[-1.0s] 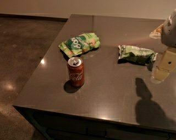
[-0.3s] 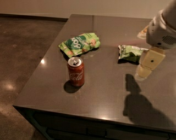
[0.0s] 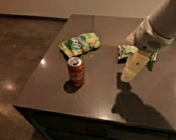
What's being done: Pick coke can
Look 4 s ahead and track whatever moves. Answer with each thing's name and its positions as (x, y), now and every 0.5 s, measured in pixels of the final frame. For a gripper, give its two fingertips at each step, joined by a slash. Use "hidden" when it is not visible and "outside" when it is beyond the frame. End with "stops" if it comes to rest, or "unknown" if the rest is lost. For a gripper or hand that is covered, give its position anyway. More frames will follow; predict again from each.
red Coca-Cola can: (76, 72) (76, 72) (76, 72) (76, 72) (76, 72) (76, 72) (76, 72) (76, 70) (79, 63)
robot gripper: (125, 80)/(128, 39) (106, 84)/(111, 45) (91, 89)/(97, 51) (83, 90)/(88, 52) (77, 90)/(82, 52) (72, 88)/(77, 55) (70, 79)/(73, 62) (71, 75)/(74, 59) (74, 67)/(77, 51)

